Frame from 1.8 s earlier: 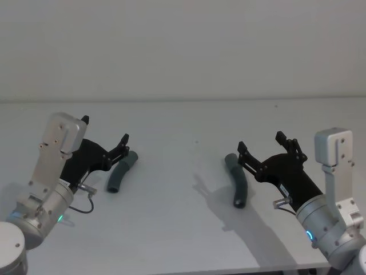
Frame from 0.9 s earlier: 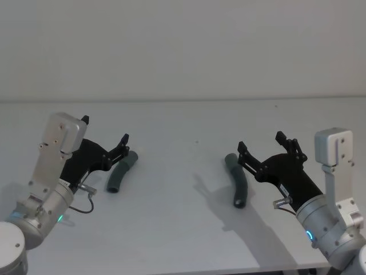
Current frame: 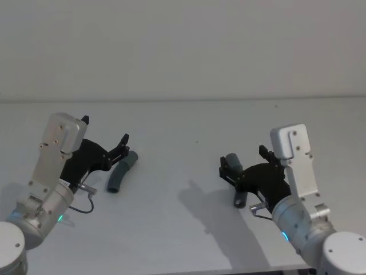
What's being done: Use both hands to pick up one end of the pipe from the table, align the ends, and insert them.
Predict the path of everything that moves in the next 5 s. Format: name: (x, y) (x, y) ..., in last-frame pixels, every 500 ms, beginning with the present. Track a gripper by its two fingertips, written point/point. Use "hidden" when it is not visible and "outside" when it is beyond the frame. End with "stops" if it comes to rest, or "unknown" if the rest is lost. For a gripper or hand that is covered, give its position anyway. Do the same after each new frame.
robot's right gripper: (223, 160)/(260, 147) (225, 166)/(263, 160) (224, 171)/(261, 167) (225, 172)/(260, 166) (232, 167)/(266, 160) (233, 168)/(267, 161) (229, 171)/(262, 162) (224, 176)/(257, 166) (223, 179)/(254, 169) (228, 178)/(244, 173) (231, 178)/(239, 175)

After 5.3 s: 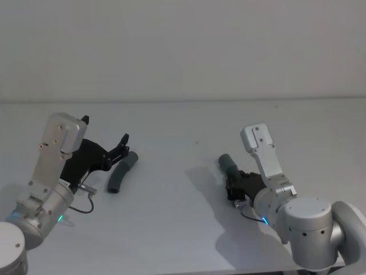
gray corrugated pipe with socket: (234, 180) (234, 166) (234, 145) (229, 135) (219, 143) (210, 158) (210, 156) (214, 151) (214, 154) (213, 161) (212, 167)
robot's left gripper: (89, 117)/(126, 136) (89, 117)/(126, 136) (89, 117)/(126, 136) (89, 117)/(126, 136) (89, 117)/(126, 136) (89, 117)/(126, 136) (89, 117)/(126, 136) (89, 117)/(126, 136) (89, 117)/(126, 136) (89, 117)/(126, 136) (83, 99)/(122, 114)
robot's right gripper: (231, 177)/(239, 175) (231, 162)/(238, 159) (232, 140)/(239, 137) (225, 134)/(232, 129) (213, 144)/(219, 137) (205, 163)/(209, 154) (205, 162)/(209, 152) (211, 150)/(216, 141) (209, 163)/(213, 155) (208, 168)/(212, 159) (208, 170)/(212, 160)

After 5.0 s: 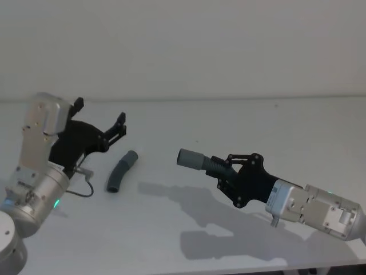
robot's left gripper: (83, 99)/(122, 114) (75, 94)/(116, 103) (78, 103)/(118, 112) (88, 107)/(124, 122) (91, 118)/(124, 133) (101, 131)/(133, 147) (103, 142)/(134, 158) (102, 147)/(133, 162) (114, 152)/(143, 166) (115, 153)/(144, 166) (112, 154)/(142, 167)

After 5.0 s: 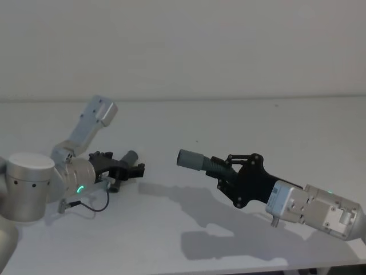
gray pipe with white connector: (124, 168) (124, 168) (124, 169) (126, 169) (129, 168) (133, 168) (136, 158) (138, 143) (139, 128) (137, 123) (132, 124)
robot's left gripper: (112, 154)/(142, 167) (117, 159)/(144, 171) (121, 162)/(142, 172) (123, 165)/(141, 173) (129, 164)/(144, 172) (134, 163)/(144, 169) (138, 160)/(148, 166) (147, 141)/(156, 147) (148, 120)/(155, 128) (140, 115)/(146, 125) (137, 120)/(142, 129)

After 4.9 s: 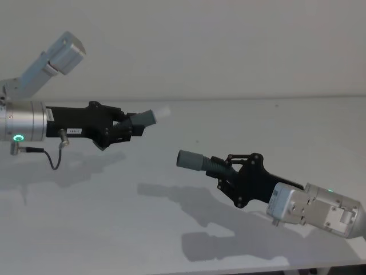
gray corrugated pipe with socket: (212, 167) (214, 172) (216, 171) (219, 162) (220, 158) stops
gray pipe with white connector: (132, 124) (129, 127) (128, 131) (130, 138) (132, 148) (133, 153) (136, 156) (139, 159) (142, 162) (146, 163) (148, 164)
robot's left gripper: (138, 119)/(142, 128) (136, 123)/(140, 133) (134, 127)/(138, 137) (136, 134)/(140, 143) (138, 144)/(142, 154) (139, 150)/(142, 159) (143, 153)/(145, 162) (145, 155)/(148, 165) (150, 157)/(152, 167) (154, 157)/(156, 167) (155, 160)/(157, 169)
robot's right gripper: (208, 170)/(211, 161) (209, 174)/(211, 165) (211, 173)/(213, 164) (214, 164)/(216, 155) (215, 161)/(217, 152) stops

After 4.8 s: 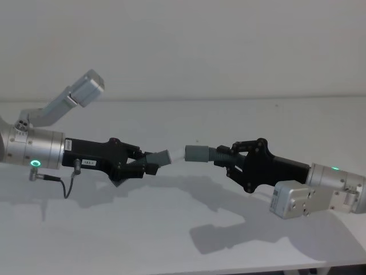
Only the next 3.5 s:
robot's left gripper: (154, 159)/(157, 168) (156, 162)/(158, 171) (155, 163)/(156, 172) (154, 158)/(155, 167) (156, 156)/(157, 165) (160, 155)/(161, 164) (160, 159)/(161, 168) (161, 162)/(162, 172)

